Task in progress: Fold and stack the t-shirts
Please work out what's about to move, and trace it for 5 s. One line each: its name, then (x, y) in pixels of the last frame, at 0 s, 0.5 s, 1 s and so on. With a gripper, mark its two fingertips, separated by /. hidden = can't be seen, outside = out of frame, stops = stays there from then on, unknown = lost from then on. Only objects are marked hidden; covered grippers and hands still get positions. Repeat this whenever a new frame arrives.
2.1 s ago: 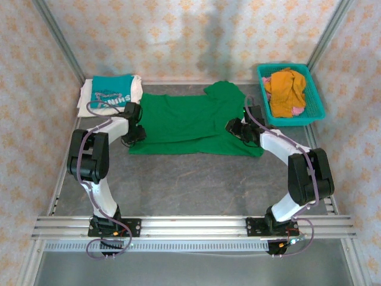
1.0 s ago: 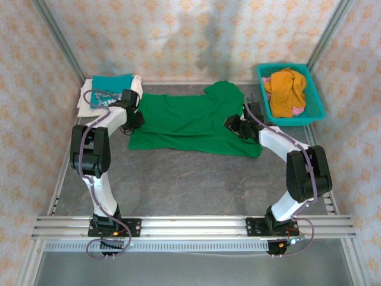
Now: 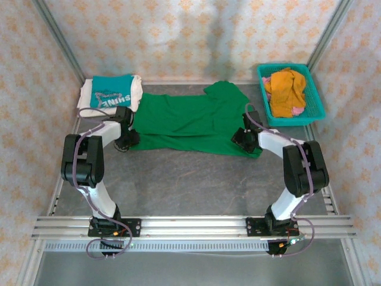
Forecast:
green t-shirt: (198, 121) (198, 124) (198, 126) (199, 127) (199, 127) (199, 127) (199, 127) (199, 126) (199, 126) (197, 128) (197, 129)
robot's left gripper: (130, 145)/(134, 143) (130, 150)/(131, 149) (131, 146)/(134, 144) (138, 145)/(143, 143) (139, 144)/(141, 143) (138, 139)/(138, 139) (139, 127)/(139, 127) (132, 129)/(138, 127) (140, 145)/(141, 145) (137, 152)/(137, 152) (134, 147)/(140, 145)
robot's right gripper: (235, 140)/(241, 144) (244, 144)/(249, 148) (242, 142)/(246, 146) (239, 140)/(243, 144) (238, 139)/(243, 143) (237, 137)/(242, 142) (238, 135)/(243, 139) (235, 126)/(241, 129) (229, 139)/(234, 142) (237, 139)/(242, 143) (235, 123)/(241, 127)

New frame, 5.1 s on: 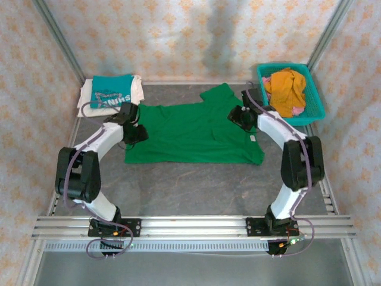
green t-shirt: (196, 129) (196, 129) (196, 129) (196, 132) (196, 148) stops
robot's left gripper: (138, 139)/(144, 137) (148, 142)/(153, 141) (148, 141)/(154, 139) (148, 142)/(154, 140) (145, 158)/(151, 156) (125, 105)/(135, 100) (127, 117)/(136, 114) (134, 119)/(137, 118) (137, 117)/(137, 117) (135, 116)/(135, 116) (136, 119)/(136, 119)
robot's right gripper: (231, 118)/(237, 122) (229, 125)/(236, 128) (228, 123)/(234, 126) (230, 124)/(235, 128) (234, 143)/(240, 147) (230, 92)/(239, 98) (225, 90)/(235, 94) (224, 93)/(234, 97) (223, 90)/(233, 94) (223, 91)/(233, 95) (224, 94)/(233, 97)

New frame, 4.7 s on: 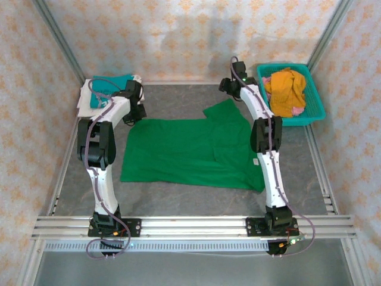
green t-shirt: (195, 150) (195, 150) (195, 150) (195, 150) (195, 150) (195, 149) (195, 151) (195, 152) (194, 154) (193, 155) (193, 159)
robot's left gripper: (136, 118)/(136, 118) (136, 118)/(136, 118) (136, 118)/(136, 118) (136, 118)/(136, 118) (136, 117)/(136, 117) (134, 119)/(134, 119) (128, 121)/(128, 121) (124, 123)/(124, 123) (124, 125)/(124, 125) (123, 129)/(123, 129) (122, 140)/(122, 140)
robot's right gripper: (223, 88)/(233, 91) (228, 95)/(230, 96) (226, 98)/(231, 99) (230, 100)/(230, 100) (232, 90)/(232, 90) (233, 95)/(233, 95) (240, 97)/(240, 97) (245, 100)/(245, 100) (247, 106)/(247, 106) (249, 115)/(249, 115) (248, 136)/(248, 136)

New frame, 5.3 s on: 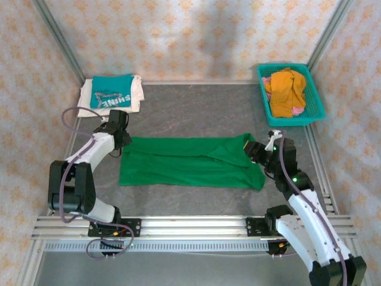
green t-shirt: (192, 161) (192, 161) (192, 161) (192, 161) (192, 162) (192, 162) (192, 162) (192, 162) (187, 159) (186, 157) (185, 156)
robot's left gripper: (114, 143)/(122, 140) (145, 130)/(153, 130) (147, 139)/(155, 140) (147, 140)/(155, 140) (146, 139)/(154, 139) (144, 141)/(152, 142) (145, 139)/(153, 139) (147, 135)/(154, 135) (139, 155)/(146, 153) (154, 170)/(161, 168) (164, 139)/(171, 138)
robot's right gripper: (247, 144)/(253, 147) (225, 135)/(231, 136) (220, 146)/(228, 147) (222, 151)/(223, 151) (221, 150)/(221, 150) (218, 163)/(219, 163) (220, 159)/(229, 161) (228, 153)/(235, 155) (215, 134)/(221, 137) (202, 98)/(209, 100) (220, 111)/(226, 114)

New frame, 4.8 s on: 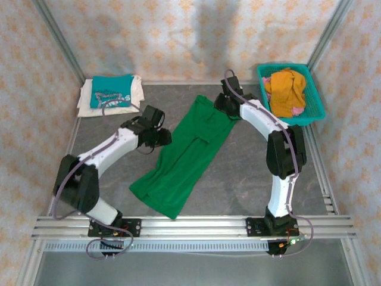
green t-shirt: (185, 156) (185, 156) (183, 144) (185, 141) (185, 140) (187, 138) (188, 135) stops
robot's left gripper: (161, 142)/(168, 140) (161, 147)/(167, 146) (152, 155)/(159, 153) (154, 155)/(160, 153) (167, 155)/(171, 154) (175, 152)/(179, 151) (175, 144)/(180, 143) (155, 165)/(162, 163) (156, 175)/(163, 174) (163, 177)/(165, 177) (162, 178)/(162, 178)
robot's right gripper: (218, 104)/(225, 107) (216, 121)/(221, 124) (199, 101)/(204, 104) (198, 99)/(204, 102) (195, 124)/(200, 126) (201, 124)/(205, 125) (201, 119)/(205, 122) (204, 130)/(210, 133) (200, 141)/(206, 144) (200, 142)/(206, 144) (210, 159)/(218, 163)

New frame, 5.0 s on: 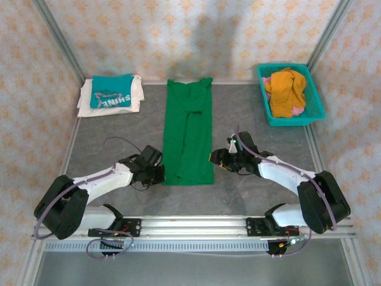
green t-shirt: (188, 133) (187, 134) (187, 134) (187, 134) (187, 134) (188, 139) (188, 136) (189, 127) (189, 122) (189, 120) (189, 119)
robot's left gripper: (162, 178)/(162, 178) (161, 181)/(161, 181) (161, 180)/(161, 180) (163, 179)/(163, 179) (163, 179)/(163, 179) (160, 186)/(160, 186) (158, 189)/(158, 189) (160, 154)/(160, 154) (162, 131)/(162, 131) (165, 121)/(165, 121) (154, 121)/(161, 120)
robot's right gripper: (210, 159)/(218, 163) (207, 176)/(214, 180) (206, 176)/(213, 180) (208, 179)/(212, 181) (208, 178)/(208, 178) (213, 185)/(213, 185) (214, 188)/(214, 188) (212, 155)/(212, 155) (212, 131)/(212, 131) (212, 121)/(212, 121) (214, 113)/(221, 116)

